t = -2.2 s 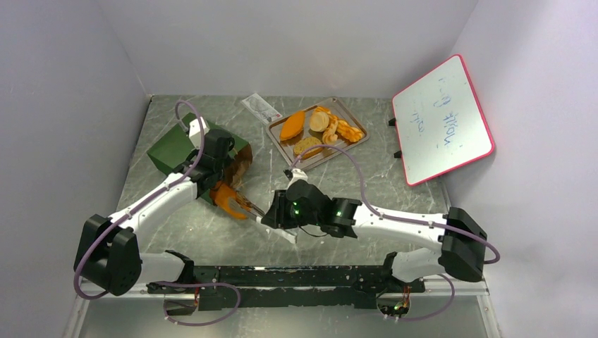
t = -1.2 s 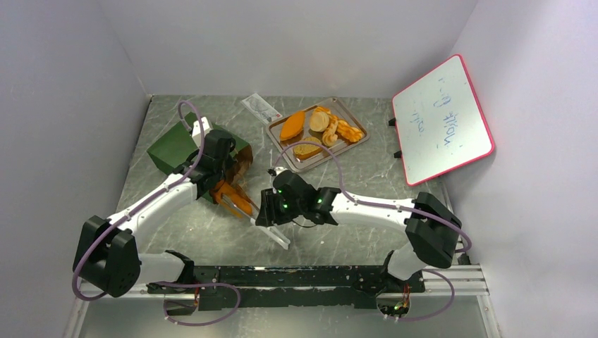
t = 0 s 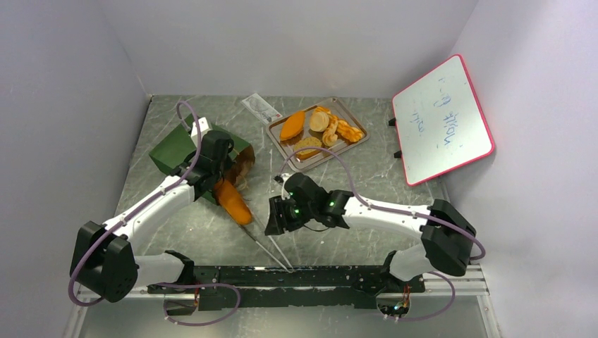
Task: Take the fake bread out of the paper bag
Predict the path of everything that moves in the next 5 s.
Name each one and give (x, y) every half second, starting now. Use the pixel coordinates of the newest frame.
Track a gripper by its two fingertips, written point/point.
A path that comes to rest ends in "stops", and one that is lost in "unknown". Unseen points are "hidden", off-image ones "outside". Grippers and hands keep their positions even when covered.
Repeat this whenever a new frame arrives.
green paper bag: (202, 159) (202, 159) (202, 159) (202, 159) (202, 159) (202, 159) (201, 159) (201, 161) (212, 161) (245, 148) (234, 158)
long orange bread: (233, 202) (236, 200) (237, 200) (237, 200) (240, 201) (245, 202) (263, 192) (282, 161) (318, 113) (334, 99) (336, 99)
metal tongs: (265, 243) (266, 240) (267, 240) (269, 240) (271, 240) (276, 240) (291, 229) (304, 208) (323, 162) (342, 137) (347, 132)
robot's left gripper: (224, 158)/(227, 157) (224, 158)/(227, 157) (225, 161)/(227, 160) (225, 165)/(228, 164) (225, 166)/(228, 165) (223, 163)/(226, 162) (218, 155)/(221, 154) (213, 143)/(215, 142) (212, 118)/(215, 117) (219, 104)/(221, 102) (232, 111)/(234, 110)
robot's right gripper: (266, 232)/(276, 229) (266, 243)/(277, 237) (266, 245)/(283, 232) (265, 245)/(280, 233) (269, 240)/(274, 237) (274, 240)/(281, 236) (291, 232)/(299, 229) (302, 209)/(311, 208) (320, 161)/(329, 163) (337, 133)/(342, 138) (345, 128)/(346, 134)

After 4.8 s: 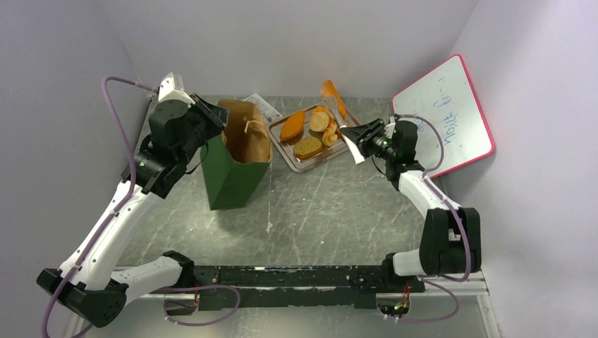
green paper bag: (235, 155) (232, 164) (258, 144) (251, 149) stops
long orange bread: (334, 99) (341, 100) (341, 106) (341, 106) (342, 107) (343, 110) (343, 111) (343, 111) (342, 101) (340, 102) (339, 106)
metal tongs: (346, 133) (350, 130) (351, 134) (349, 136) (347, 133) (343, 133) (341, 134) (342, 133) (346, 120) (342, 125) (339, 134)
robot's left gripper: (226, 110)/(228, 109) (240, 106)/(242, 105) (244, 104)/(246, 103) (243, 126)/(245, 125) stops

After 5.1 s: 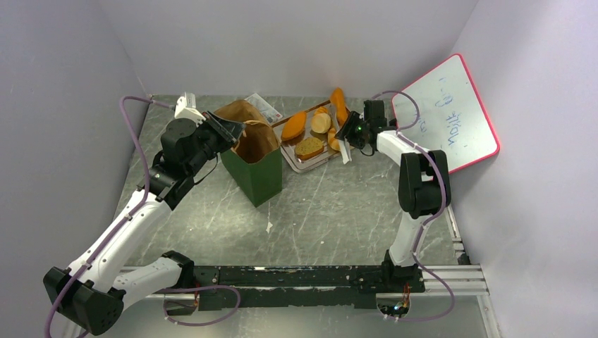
metal tongs: (340, 135) (341, 140) (341, 140) (341, 141) (341, 139) (345, 140) (347, 141) (349, 150) (351, 150) (345, 164) (342, 204)
robot's left gripper: (242, 125)/(244, 124) (243, 125)/(245, 124) (243, 126)/(245, 125) (244, 126)/(246, 125) (244, 126)/(246, 125) (244, 126)/(246, 125) (244, 126)/(246, 125) (245, 127)/(247, 125) (244, 127)/(246, 126) (235, 126)/(237, 125) (230, 131)/(236, 129)
robot's right gripper: (337, 137)/(346, 142) (341, 136)/(351, 142) (346, 145)/(356, 150) (345, 150)/(350, 153) (346, 150)/(347, 151) (351, 152)/(352, 152) (354, 151)/(355, 152) (353, 165)/(354, 166) (356, 159)/(357, 160) (351, 176)/(352, 177) (349, 215)/(350, 215)

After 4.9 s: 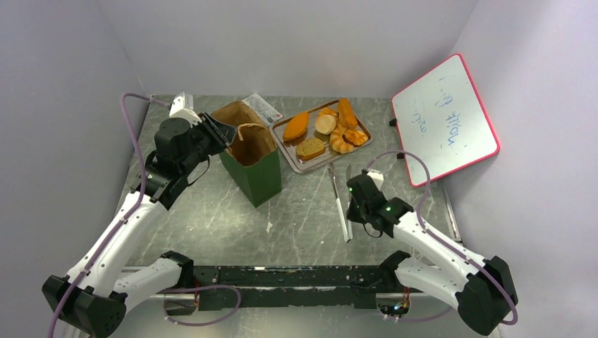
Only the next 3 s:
robot's left gripper: (231, 130)/(235, 128) (223, 135)/(237, 129) (212, 139)/(230, 131) (197, 143)/(217, 133) (177, 141)/(196, 129) (147, 140)/(175, 117) (126, 163)/(151, 139)
robot's right gripper: (349, 212)/(350, 213) (343, 221)/(347, 222) (338, 219)/(345, 221) (337, 218)/(346, 220) (336, 211)/(353, 216) (339, 161)/(369, 169) (375, 144)/(400, 158)

